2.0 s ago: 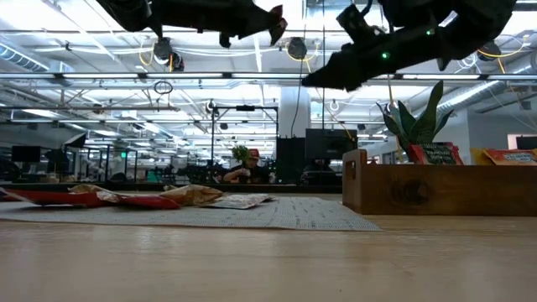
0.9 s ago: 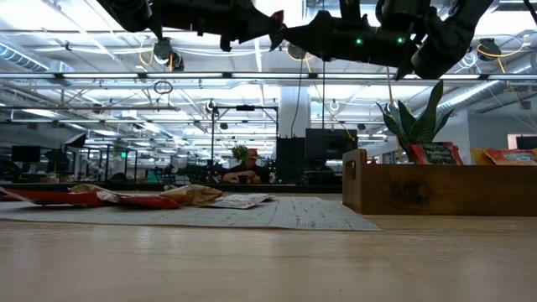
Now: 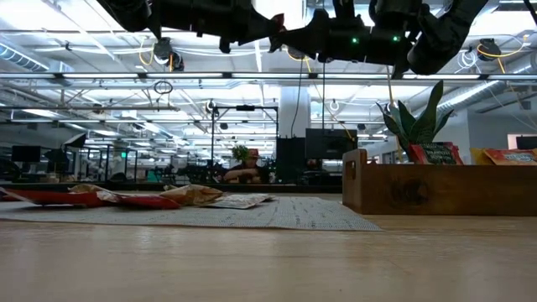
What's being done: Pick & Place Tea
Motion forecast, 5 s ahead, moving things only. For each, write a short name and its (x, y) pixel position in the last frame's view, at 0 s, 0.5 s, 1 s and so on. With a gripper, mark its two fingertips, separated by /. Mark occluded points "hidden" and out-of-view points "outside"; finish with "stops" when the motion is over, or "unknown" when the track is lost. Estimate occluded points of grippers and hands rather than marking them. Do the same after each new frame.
red strawberry tea packet: (276, 33) (272, 45) (286, 51) (378, 58) (487, 96) (468, 139) (458, 142) (448, 146) (448, 151) (461, 158) (461, 158)
robot's left gripper: (278, 28)/(279, 27) (274, 34)/(281, 26) (259, 27)/(274, 14) (245, 61)/(261, 57) (243, 66)/(259, 62) stops
robot's right gripper: (278, 34)/(279, 35) (278, 39)/(278, 39) (279, 66)/(279, 66) (371, 47)/(371, 47) (503, 76)/(503, 76) (482, 122)/(482, 122) (483, 130)/(483, 130) (475, 136)/(469, 139) (436, 125)/(424, 133) (432, 105)/(425, 113) (481, 145)/(476, 151)

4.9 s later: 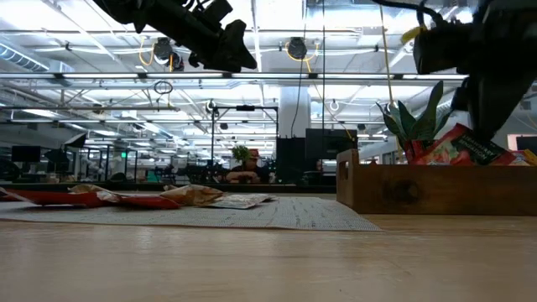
red strawberry tea packet: (461, 158) (461, 158) (461, 158) (461, 159) (460, 159) (460, 159) (460, 158) (452, 152) (447, 137) (458, 106) (456, 130)
robot's right gripper: (489, 132)/(483, 140) (483, 147)/(479, 152) (485, 118)/(482, 124) (477, 139)/(473, 143) (454, 132)/(454, 133) (471, 114)/(469, 116) (494, 146)/(482, 156) (481, 154)/(471, 161) (459, 135)/(459, 135) (481, 101)/(481, 101) (480, 128)/(480, 128)

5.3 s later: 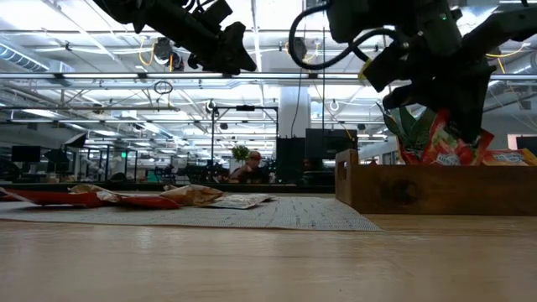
red strawberry tea packet: (456, 144) (455, 145) (454, 146) (452, 149) (450, 155) (448, 156) (443, 161) (432, 175) (430, 179) (435, 177) (438, 175)
robot's right gripper: (474, 142)/(474, 142) (476, 141)/(476, 141) (476, 141)/(476, 141) (472, 142)/(472, 142) (483, 150)/(473, 152) (463, 132)/(452, 133) (435, 155)/(435, 155) (423, 172)/(423, 172) (432, 173)/(432, 173) (424, 158)/(424, 158) (467, 199)/(467, 199)

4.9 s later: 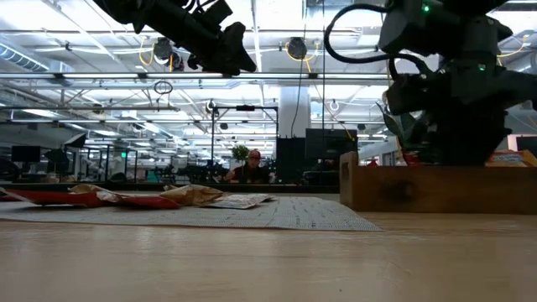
red strawberry tea packet: (438, 175) (438, 174) (438, 174) (445, 172) (450, 170) (446, 170) stops
robot's left gripper: (242, 71)/(257, 68) (242, 72)/(257, 67) (242, 72)/(257, 67) (242, 72)/(257, 67) (242, 72)/(257, 67) (242, 72)/(257, 67) (240, 82)/(253, 79) (142, 146)/(154, 148) (74, 144)/(97, 150) (12, 174)/(39, 187) (13, 200)/(39, 209)
robot's right gripper: (456, 191)/(456, 191) (451, 202)/(451, 202) (443, 196)/(443, 196) (442, 198)/(442, 198) (470, 205)/(470, 205) (449, 178)/(449, 178) (383, 112)/(383, 112) (349, 105)/(349, 105) (370, 94)/(370, 94) (380, 90)/(380, 90) (380, 90)/(380, 90)

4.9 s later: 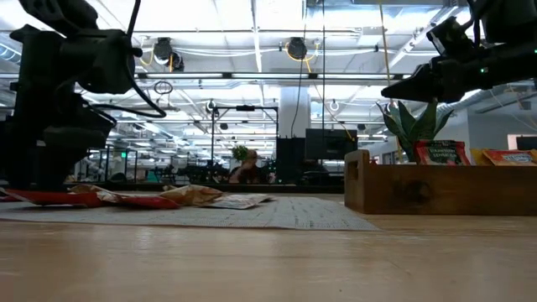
second red strawberry tea packet: (17, 196) (18, 196) (20, 195) (51, 174) (82, 152) (151, 127) (246, 98) (306, 80) (308, 79) (312, 68) (371, 62)
robot's left gripper: (11, 201)/(38, 210) (13, 190)/(37, 201) (11, 194)/(34, 207) (16, 200)/(19, 202) (51, 175)/(51, 175) (190, 117)/(190, 117) (271, 103)/(271, 104) (299, 86)/(299, 87) (298, 87)/(298, 87) (300, 86)/(301, 90) (297, 88)/(299, 92)
robot's right gripper: (380, 90)/(380, 90) (380, 90)/(380, 90) (380, 90)/(380, 90) (380, 90)/(380, 90) (380, 90)/(380, 90) (378, 85)/(378, 85) (352, 88)/(353, 90) (328, 73)/(326, 81) (311, 67)/(309, 75) (315, 53)/(315, 53) (353, 44)/(353, 44)

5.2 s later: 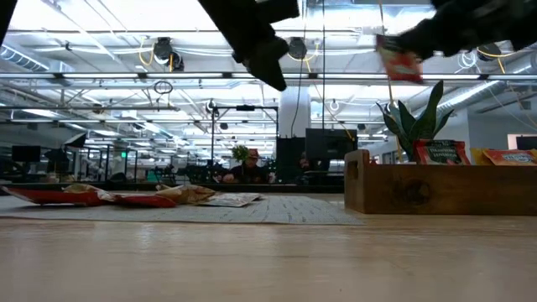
second red strawberry tea packet: (399, 60) (419, 93) (439, 126) (450, 149) (450, 156) (451, 164) (452, 173) stops
robot's left gripper: (286, 87)/(288, 89) (271, 105)/(274, 107) (272, 105)/(275, 107) stops
robot's right gripper: (391, 38)/(391, 38) (430, 89)/(430, 89) (446, 114)/(446, 114) (443, 139)/(443, 139) (438, 130)/(438, 130) (431, 99)/(424, 99) (431, 56)/(430, 56) (473, 156)/(473, 156) (474, 168)/(474, 168) (464, 166)/(464, 166) (482, 197)/(482, 197)

